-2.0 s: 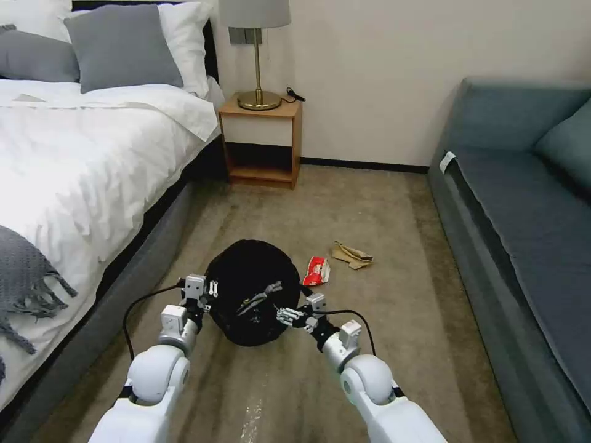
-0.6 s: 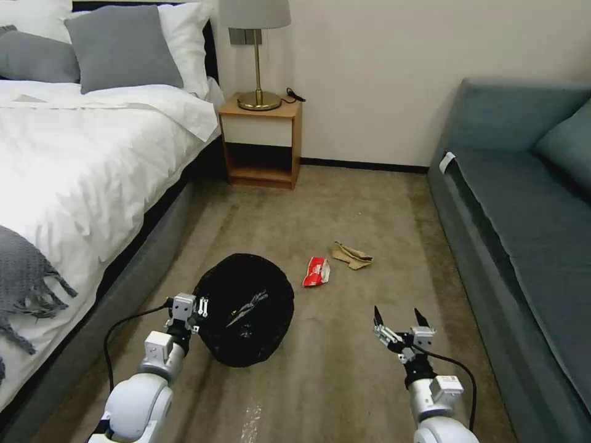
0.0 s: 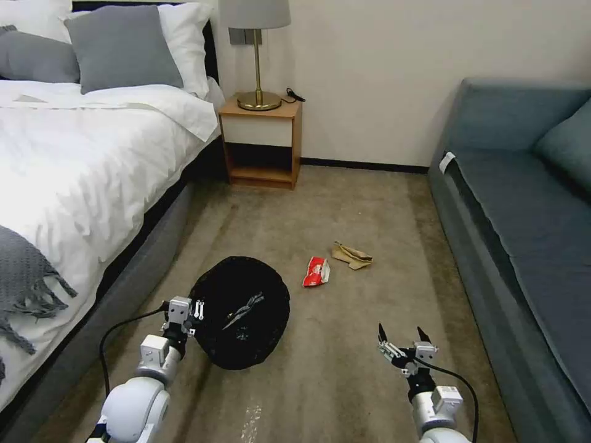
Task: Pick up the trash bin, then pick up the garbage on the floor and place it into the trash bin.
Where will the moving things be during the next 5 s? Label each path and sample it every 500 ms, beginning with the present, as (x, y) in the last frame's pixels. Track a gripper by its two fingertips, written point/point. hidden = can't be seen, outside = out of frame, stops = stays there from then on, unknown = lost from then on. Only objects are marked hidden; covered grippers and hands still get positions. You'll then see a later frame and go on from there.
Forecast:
red and white wrapper: (316, 271) (317, 279) (318, 288) (318, 299) (319, 313) (322, 330) (324, 346) (325, 362) (326, 378) stops
crumpled brown paper: (352, 256) (353, 262) (355, 270) (356, 280) (359, 292) (364, 308) (367, 322) (370, 336) (373, 350) stops
robot's right gripper: (419, 331)/(381, 328) (421, 334)/(385, 330) (423, 336)/(387, 331) (421, 338)/(386, 333) (421, 339)/(386, 334) (423, 340)/(388, 335) (422, 341)/(387, 336) (415, 341)/(381, 337) (400, 334)/(368, 334) (376, 330)/(347, 335) (371, 349)/(344, 356)

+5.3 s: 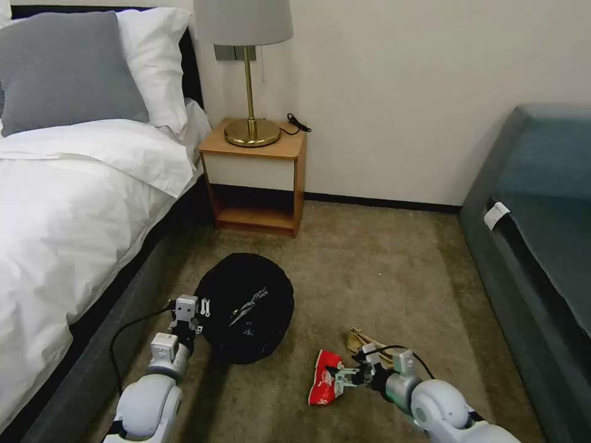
red and white wrapper: (326, 378) (326, 378) (326, 378) (328, 376) (330, 373) (324, 321) (317, 270) (293, 242) (260, 275) (263, 313) (260, 316)
robot's right gripper: (354, 359)/(328, 369) (353, 365)/(327, 378) (351, 370)/(327, 382) (338, 372)/(328, 377) (335, 371)/(335, 371) (324, 331)/(324, 331) (323, 269)/(323, 269) (297, 240)/(297, 240) (262, 274)/(262, 274) (270, 314)/(270, 314) (283, 308)/(269, 313)

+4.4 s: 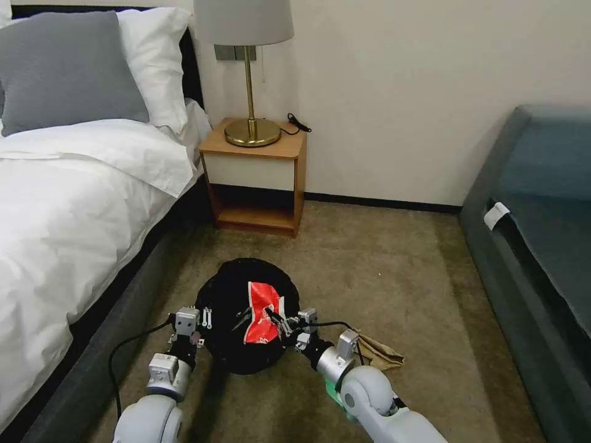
trash bin with black liner: (248, 316) (250, 317) (251, 319) (252, 321) (252, 321) (252, 322) (255, 323) (260, 326) stops
red and white wrapper: (263, 313) (260, 316) (259, 318) (259, 319) (259, 319) (259, 320) (262, 322) (265, 324) stops
crumpled brown paper: (373, 350) (373, 350) (373, 350) (373, 350) (373, 350) (373, 350) (373, 350) (373, 350) (373, 349) (373, 348) (369, 333)
robot's left gripper: (208, 293)/(210, 293) (211, 294)/(213, 294) (213, 296)/(215, 296) (213, 298)/(215, 298) (213, 298)/(215, 298) (213, 298)/(215, 298) (216, 299)/(218, 299) (221, 301)/(223, 302) stops
robot's right gripper: (269, 313)/(269, 313) (281, 308)/(269, 313) (292, 296)/(266, 305) (310, 267)/(283, 267) (347, 293)/(318, 290) (378, 324)/(347, 328) (382, 340)/(351, 347) (379, 338)/(350, 345) (374, 344)/(359, 347) (370, 348)/(370, 348) (370, 337)/(370, 337)

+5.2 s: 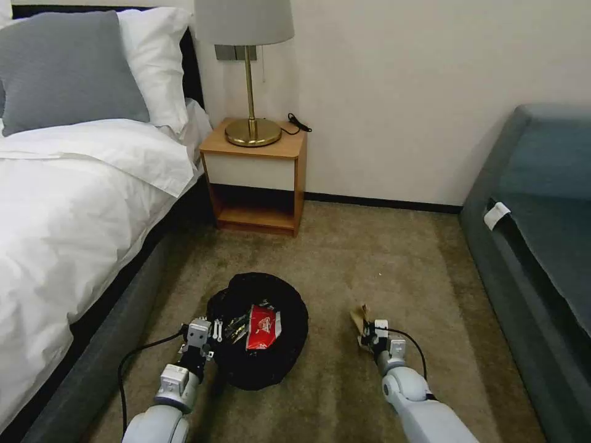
trash bin with black liner: (259, 330) (261, 332) (263, 329) (266, 326) (269, 328) (270, 332) (269, 333) (270, 331) (263, 313) (254, 292) (234, 277)
red and white wrapper: (263, 328) (266, 328) (268, 326) (270, 323) (273, 326) (274, 328) (273, 328) (273, 326) (273, 311) (271, 294) (248, 283)
crumpled brown paper: (367, 327) (349, 282) (318, 288) (281, 317) (278, 329) (281, 329) (282, 326) (282, 325) (282, 306) (277, 285) (230, 282)
robot's left gripper: (221, 305)/(222, 305) (225, 305)/(226, 306) (224, 304)/(225, 304) (227, 301)/(228, 301) (232, 303)/(234, 303) (233, 305)/(234, 305) (232, 307)/(233, 308) (231, 304)/(233, 304) (227, 295)/(229, 295) (207, 283)/(209, 282) (199, 280)/(201, 279)
robot's right gripper: (365, 317)/(365, 317) (355, 278)/(355, 278) (316, 264)/(316, 264) (281, 307)/(281, 307) (284, 320)/(283, 320) (293, 322)/(281, 327) (308, 312)/(283, 323) (350, 287)/(324, 289) (403, 298)/(375, 292) (427, 322)/(397, 312) (435, 322)/(404, 310)

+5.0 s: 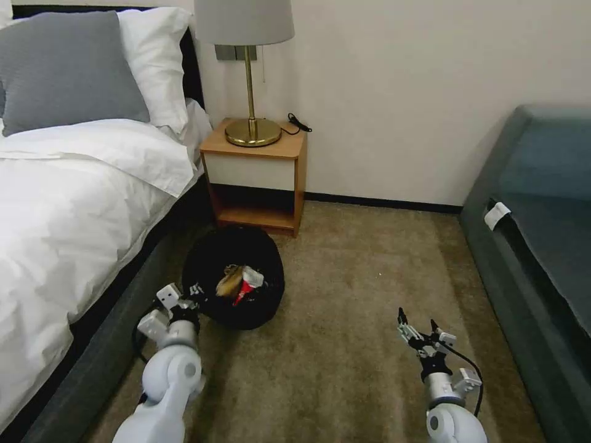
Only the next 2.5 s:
robot's left gripper: (198, 280)/(199, 279) (197, 285)/(198, 284) (192, 289)/(200, 282) (169, 291)/(196, 276) (182, 280)/(221, 281) (210, 292)/(250, 300)
robot's right gripper: (434, 322)/(403, 311) (435, 317)/(405, 305) (429, 317)/(400, 305) (434, 317)/(404, 306) (445, 326)/(412, 314) (451, 330)/(416, 316)

